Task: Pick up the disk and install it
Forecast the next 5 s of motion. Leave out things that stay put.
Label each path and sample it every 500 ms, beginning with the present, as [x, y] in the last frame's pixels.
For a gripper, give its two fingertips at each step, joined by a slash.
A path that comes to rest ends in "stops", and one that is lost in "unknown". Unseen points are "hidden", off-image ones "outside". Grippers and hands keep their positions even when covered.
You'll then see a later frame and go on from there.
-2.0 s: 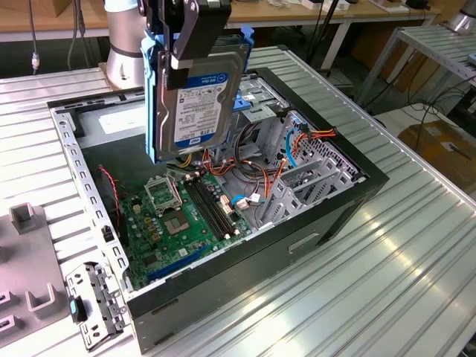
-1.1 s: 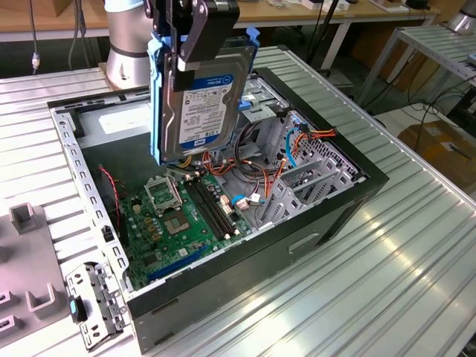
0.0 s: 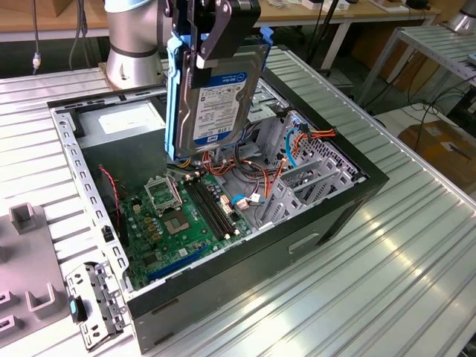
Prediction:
hard disk in blue caddy: [215, 96] [217, 98] [221, 103] [228, 112] [244, 111] [260, 109] [270, 107] [272, 107] stops
gripper: [189, 71]/[201, 86] [189, 72]/[201, 86] [196, 79]/[208, 94] [205, 88]/[218, 104] [221, 89]/[234, 105] [239, 86]/[253, 101] [248, 85]/[262, 99] [251, 84]/[265, 99] stops

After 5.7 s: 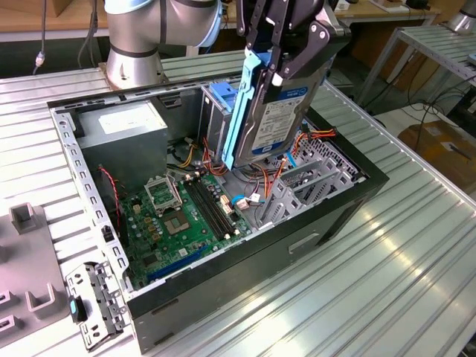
hard disk in blue caddy: [277, 106] [278, 106] [279, 107] [283, 112] [291, 112] [299, 111] [303, 110] [306, 109] [306, 109] [306, 109] [306, 115]
gripper: [255, 85]/[269, 99] [257, 85]/[271, 99] [257, 85]/[271, 99] [262, 90]/[276, 104] [271, 91]/[285, 105] [280, 89]/[294, 103] [285, 89]/[299, 102] [287, 88]/[302, 102] [287, 88]/[302, 102] [287, 88]/[302, 102] [287, 94]/[301, 108]

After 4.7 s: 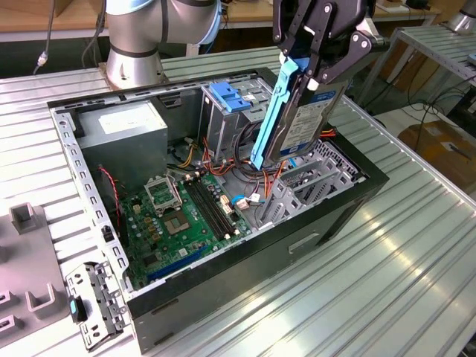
hard disk in blue caddy: [306, 109] [307, 116] [311, 118] [317, 119] [320, 121] [321, 124] [323, 126] [325, 129] [325, 131] [324, 132] [323, 135]
gripper: [287, 89]/[302, 102] [288, 97]/[302, 110] [296, 98]/[310, 111] [305, 100]/[319, 112] [309, 102]/[323, 114] [311, 107]/[325, 120] [313, 108]/[327, 121] [314, 109]/[328, 122] [315, 111]/[328, 124] [314, 113]/[328, 125] [313, 116]/[326, 128]

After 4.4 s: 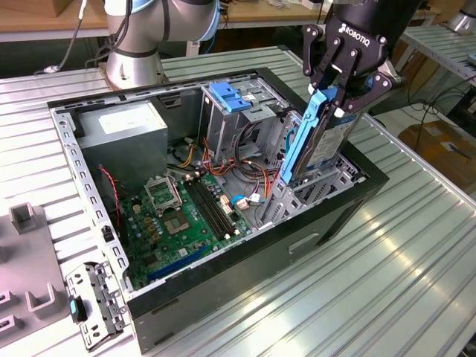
hard disk in blue caddy: [324, 132] [323, 134] [323, 136] [322, 138] [321, 139] [320, 141] [319, 142] [314, 151] [295, 191] stops
gripper: [315, 113]/[328, 125] [313, 115]/[327, 128] [313, 117]/[326, 129] [312, 118]/[325, 130] [311, 120]/[324, 133] [310, 123]/[323, 135] [309, 125]/[322, 137] [309, 125]/[322, 137] [305, 124]/[324, 142] [302, 129]/[321, 147] [302, 139]/[314, 151]

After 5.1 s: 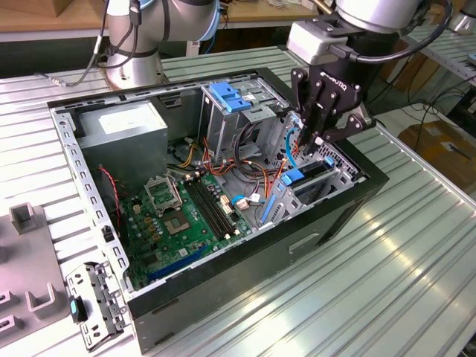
gripper: [304, 142]/[313, 151] [309, 149]/[310, 150] [309, 153]/[309, 154] [308, 158]/[308, 158] [306, 168]/[306, 168] [309, 163]/[309, 163] stops

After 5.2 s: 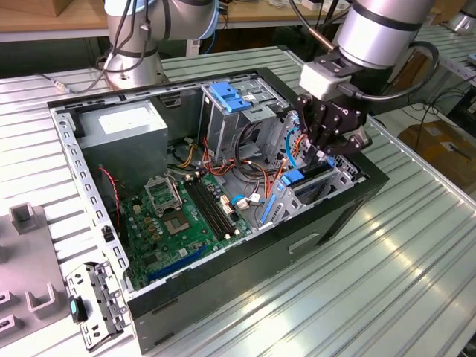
gripper: [312, 159]/[312, 160] [313, 158]/[313, 158] [315, 155]/[315, 155] [317, 154]/[317, 154] [320, 147]/[321, 147] [320, 147]/[320, 147] [320, 147]/[320, 147] [320, 147]/[320, 147] [320, 146]/[321, 146] [321, 144]/[321, 144] [321, 141]/[321, 141]

